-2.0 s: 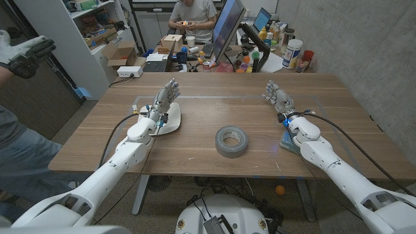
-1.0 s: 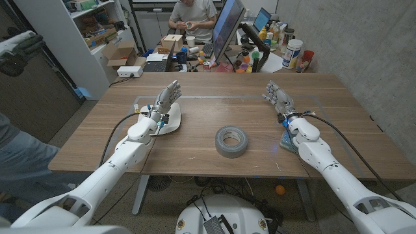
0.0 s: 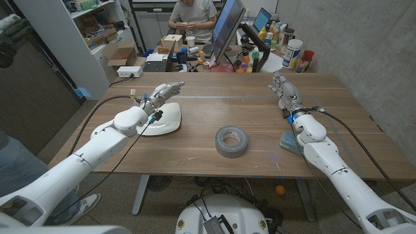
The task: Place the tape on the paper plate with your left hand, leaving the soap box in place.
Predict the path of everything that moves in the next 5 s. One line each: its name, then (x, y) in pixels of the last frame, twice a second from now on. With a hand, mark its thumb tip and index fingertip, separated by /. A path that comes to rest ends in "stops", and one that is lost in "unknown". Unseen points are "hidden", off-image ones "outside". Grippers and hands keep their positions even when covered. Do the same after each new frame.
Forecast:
left robot hand: (179, 88)/(185, 83) (194, 88)/(193, 83) (204, 95)/(202, 88) (212, 104)/(212, 94) (216, 113)/(218, 101) (214, 121)/(220, 110) (212, 130)/(222, 118) (209, 134)/(221, 122) (210, 137)/(224, 125) (215, 139)/(230, 127) (217, 143)/(233, 130)
right robot hand: (268, 86)/(276, 71) (272, 83)/(281, 69) (273, 81)/(282, 68) (273, 80)/(282, 67) (272, 79)/(282, 65) (271, 77)/(280, 63) (269, 75)/(279, 61) stops
gloved human hand: (1, 21)/(18, 16) (1, 19)/(17, 13) (1, 16)/(17, 11) (1, 13)/(17, 9) (1, 12)/(17, 7) (1, 12)/(17, 8) (1, 12)/(18, 8) (1, 11)/(18, 7) (1, 12)/(20, 7) (2, 13)/(22, 8) (3, 13)/(23, 8)

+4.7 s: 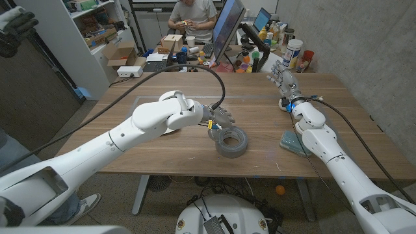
gray duct tape roll: (231, 141) (231, 141) (231, 141) (232, 141) (233, 140) (233, 139) (231, 135) (227, 126) (225, 116) (224, 110) (220, 105)
left robot hand: (216, 140)/(232, 128) (217, 144)/(233, 132) (219, 150)/(234, 137) (220, 155)/(234, 142) (224, 154)/(235, 142) (227, 150)/(237, 139) (227, 145)/(235, 134) (227, 137)/(232, 125) (229, 126)/(230, 114) (227, 120)/(227, 107) (224, 115)/(224, 102)
right robot hand: (267, 76)/(278, 60) (267, 76)/(278, 60) (267, 76)/(278, 60) (269, 78)/(279, 63) (273, 80)/(284, 65) (279, 81)/(291, 67) (280, 81)/(293, 66) (279, 79)/(291, 63) (278, 76)/(289, 61) (277, 75)/(288, 59) (277, 73)/(286, 58)
gloved human hand: (3, 12)/(23, 8) (3, 13)/(24, 8) (3, 14)/(24, 8) (4, 17)/(24, 12) (6, 22)/(27, 16) (6, 23)/(26, 16) (4, 18)/(23, 12) (2, 13)/(20, 8) stops

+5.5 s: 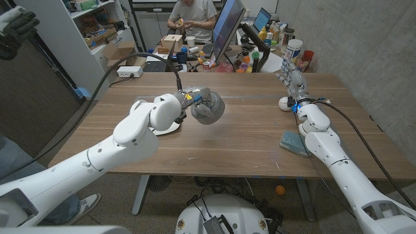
gray duct tape roll: (208, 108) (193, 110) (177, 112) (167, 113) (158, 114) (150, 114) (148, 115) (152, 114) (155, 113) stops
left robot hand: (213, 117)/(212, 105) (197, 118)/(197, 107) (182, 119)/(181, 109) (172, 120)/(171, 110) (163, 121)/(162, 111) (156, 121)/(155, 111) (155, 120)/(153, 111) (158, 119)/(157, 111) (161, 118)/(160, 110) stops
right robot hand: (276, 75)/(285, 60) (274, 76)/(283, 61) (271, 77)/(281, 62) (271, 77)/(281, 62) (271, 77)/(281, 62) (272, 78)/(282, 63) (274, 79)/(284, 66) stops
gloved human hand: (3, 13)/(23, 8) (6, 16)/(27, 10) (9, 19)/(30, 12) (10, 19)/(32, 12) (11, 19)/(33, 11) (7, 19)/(36, 12) (1, 18)/(40, 16) (2, 16)/(42, 18) (3, 15)/(42, 17) (1, 14)/(41, 15) (4, 16)/(36, 13)

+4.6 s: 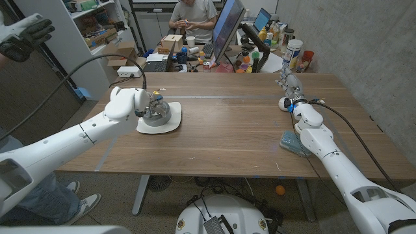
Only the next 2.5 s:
left robot hand: (164, 117)/(161, 109) (165, 119)/(161, 112) (165, 119)/(160, 114) (163, 111)/(158, 109) (168, 99)/(165, 94) (175, 83)/(172, 78)
gloved human hand: (1, 14)/(40, 15) (5, 16)/(35, 12) (8, 18)/(29, 11) (3, 16)/(23, 10) (1, 7)/(11, 4) outside

